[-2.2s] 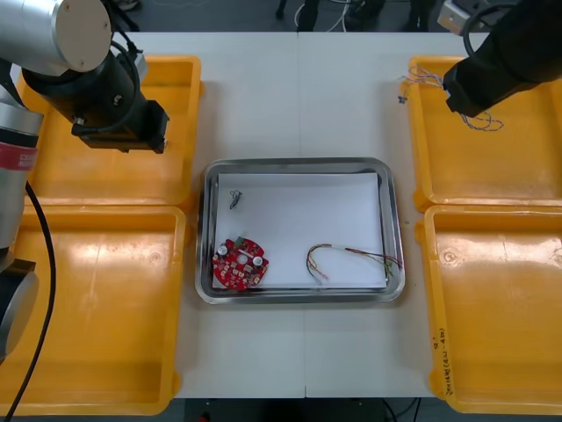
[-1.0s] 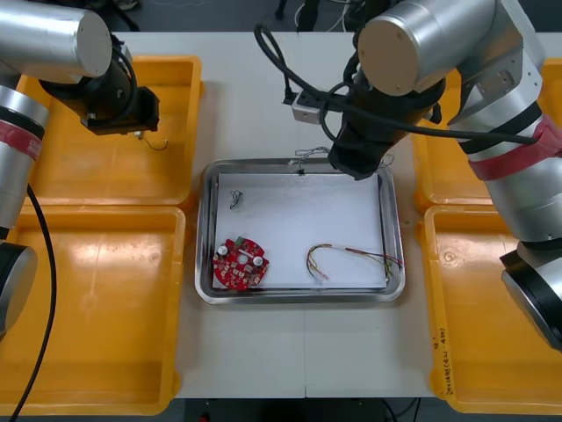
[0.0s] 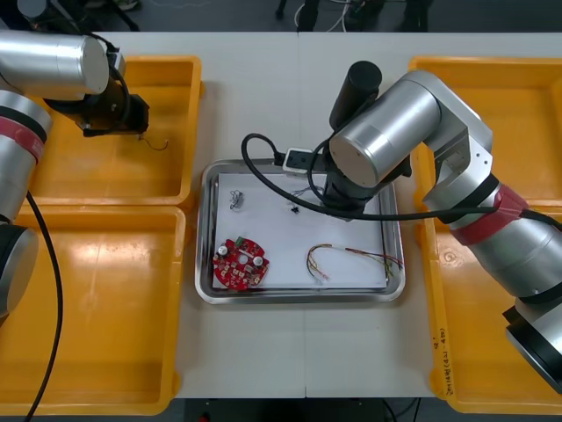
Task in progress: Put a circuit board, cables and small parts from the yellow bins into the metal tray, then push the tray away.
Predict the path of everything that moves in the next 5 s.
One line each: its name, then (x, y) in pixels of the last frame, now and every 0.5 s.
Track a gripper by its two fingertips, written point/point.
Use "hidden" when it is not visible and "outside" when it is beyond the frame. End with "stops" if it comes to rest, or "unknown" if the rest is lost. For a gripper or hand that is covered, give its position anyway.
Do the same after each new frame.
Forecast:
small metal part with curved black wire: (148, 137) (148, 137) (147, 137) (144, 139) (139, 141) (133, 133) (143, 135) (165, 143) (203, 162) (235, 181) (248, 197)
robot's left gripper: (142, 128)/(118, 128) (145, 131)/(121, 131) (148, 129)/(125, 129) (140, 130)/(135, 130) (135, 134)/(130, 134) (127, 123)/(122, 123) (127, 122)/(120, 121) (159, 129)/(153, 128) (202, 150)/(196, 148) (236, 165)/(230, 163) (245, 181)/(239, 179)
robot's right gripper: (335, 195)/(335, 195) (332, 207)/(333, 203) (333, 216)/(339, 191) (343, 220)/(349, 196) (373, 175)/(384, 149) (439, 124)/(457, 101) (504, 138)/(534, 128) (544, 174)/outside (560, 208)/outside stops

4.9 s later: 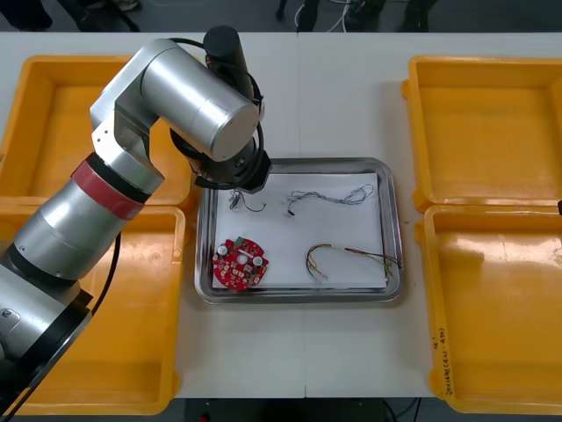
small metal part with curved black wire: (246, 195) (255, 204) stops
robot's left gripper: (243, 179)/(237, 177) (251, 189)/(245, 188) (252, 191)/(245, 189) (262, 193)/(237, 187) (260, 190)/(234, 184) (226, 166)/(197, 162) (178, 140)/(148, 140) (137, 138)/(106, 142) (97, 162)/(66, 161) (69, 200)/(37, 200) (53, 221)/(20, 221)
robot's right gripper: (560, 211)/outside (560, 211)/outside (560, 211)/outside (559, 213)/outside (555, 214)/outside (554, 214)/outside (553, 215)/outside (553, 215)/outside (552, 215)/outside (516, 200)/(548, 201) (437, 195)/(464, 184)

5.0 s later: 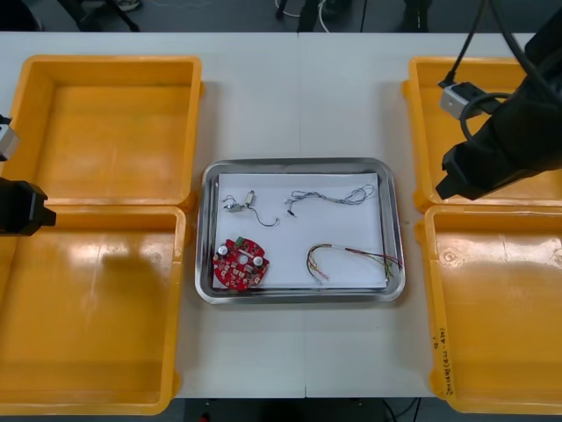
robot's left gripper: (53, 221)/(20, 221) (55, 230)/(21, 230) (56, 241)/(22, 240) stops
robot's right gripper: (437, 195)/(464, 184) (367, 217)/(389, 197) (312, 246)/(329, 221) (308, 272)/(314, 241) (299, 281)/(301, 250) (302, 300)/(304, 269) (303, 311)/(302, 280) (297, 311)/(297, 281) (298, 312)/(298, 281) (299, 308)/(299, 289) (298, 297)/(298, 290)

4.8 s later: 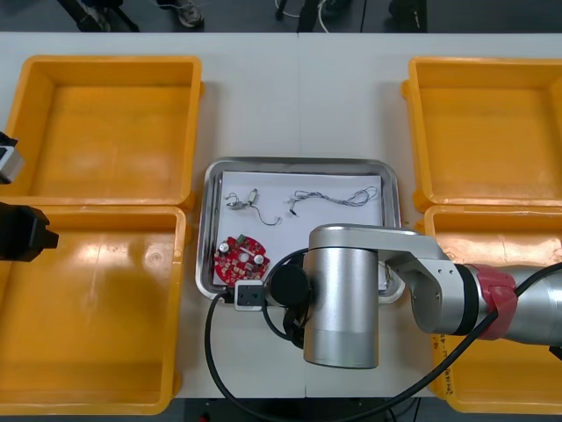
blue and white twisted cable: (334, 199) (334, 192) (335, 175) (333, 149) (333, 134) (337, 126) (341, 107) (336, 91) (345, 79) (342, 75) (339, 71)
small metal part with curved black wire: (261, 207) (261, 200) (264, 177) (262, 151) (265, 136) (275, 126) (279, 109) (274, 96) (283, 83) (280, 79) (277, 75)
small metal part with short wire: (235, 203) (236, 196) (239, 172) (238, 144) (242, 129) (253, 117) (258, 102) (252, 90) (262, 76) (259, 72) (256, 68)
metal tray lined with white paper: (301, 229) (301, 223) (301, 201) (298, 173) (301, 156) (308, 145) (311, 128) (308, 112) (316, 97) (313, 93) (311, 90)
round red circuit board: (241, 261) (241, 254) (241, 228) (239, 199) (242, 182) (250, 168) (256, 150) (255, 137) (263, 122) (260, 118) (258, 114)
multicoloured wire harness: (352, 260) (352, 253) (349, 233) (344, 205) (346, 188) (353, 178) (355, 158) (353, 139) (360, 126) (357, 122) (354, 118)
robot's right gripper: (298, 300)/(298, 293) (299, 293)/(299, 287) (293, 269)/(294, 262) (287, 237)/(288, 231) (293, 220)/(293, 214) (299, 209)/(300, 203) (305, 187)/(306, 182) (307, 168)/(307, 162) (314, 152)/(314, 147) (312, 147)/(312, 142) (306, 137)/(307, 131)

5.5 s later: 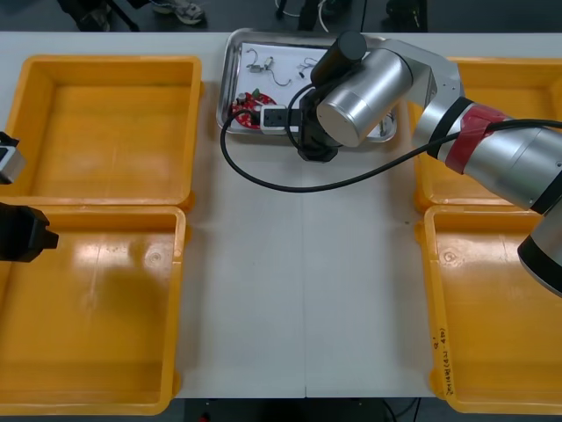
robot's right gripper: (304, 141)/(305, 130) (314, 145)/(315, 124) (328, 128)/(330, 107) (339, 132)/(345, 111) (375, 147)/(390, 127) (440, 166)/(463, 157) (504, 193)/(533, 189) (559, 211)/outside (553, 199)/outside (548, 215)/outside (551, 226)/outside

